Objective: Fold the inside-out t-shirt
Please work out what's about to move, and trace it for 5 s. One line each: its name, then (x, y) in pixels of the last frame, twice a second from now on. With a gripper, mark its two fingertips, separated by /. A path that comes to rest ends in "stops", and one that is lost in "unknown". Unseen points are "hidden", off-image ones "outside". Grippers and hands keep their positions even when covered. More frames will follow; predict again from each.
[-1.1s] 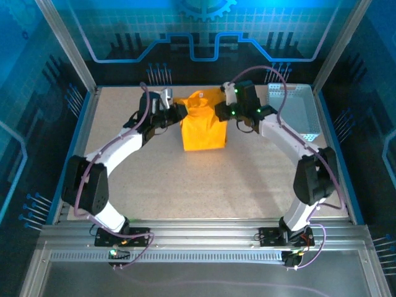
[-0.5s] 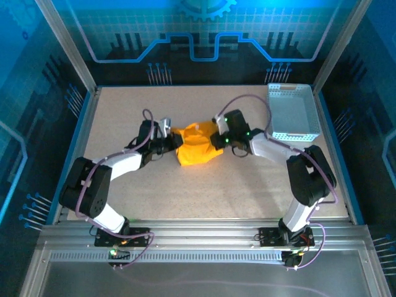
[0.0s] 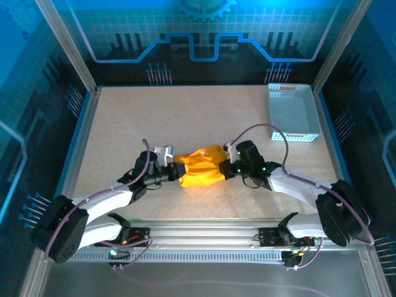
orange t-shirt: (201, 166) (204, 170) (205, 170) (205, 170) (204, 168) (203, 168) (202, 168) (200, 167) (199, 164) (179, 135) (163, 117)
robot's left gripper: (186, 167)/(187, 167) (188, 171)/(189, 171) (170, 168)/(181, 163) (190, 164)/(201, 162) (184, 158)/(193, 154) (174, 170)/(191, 165) (175, 179)/(184, 175) (180, 175)/(186, 172) (181, 167)/(182, 166) (164, 143)/(165, 143) (136, 114)/(136, 113)
robot's right gripper: (220, 165)/(221, 165) (221, 168)/(222, 168) (225, 163)/(237, 161) (216, 157)/(225, 156) (219, 159)/(228, 158) (221, 164)/(232, 162) (221, 173)/(227, 173) (214, 174)/(219, 173) (215, 172)/(223, 171) (225, 160)/(237, 160) (238, 162)/(252, 163)

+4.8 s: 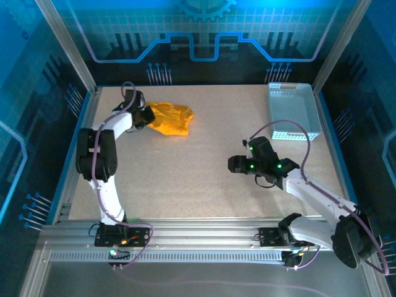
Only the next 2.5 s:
orange t-shirt: (167, 118) (156, 116) (145, 114) (136, 112) stops
robot's left gripper: (150, 119)/(151, 119) (113, 120)/(120, 114) (98, 122)/(116, 109) (112, 148)/(132, 141) (128, 144)/(148, 143) (128, 139)/(148, 139)
robot's right gripper: (231, 163)/(244, 163) (247, 160)/(262, 161) (258, 153)/(277, 155) (265, 150)/(287, 151) (257, 143)/(277, 140) (254, 141)/(274, 138)

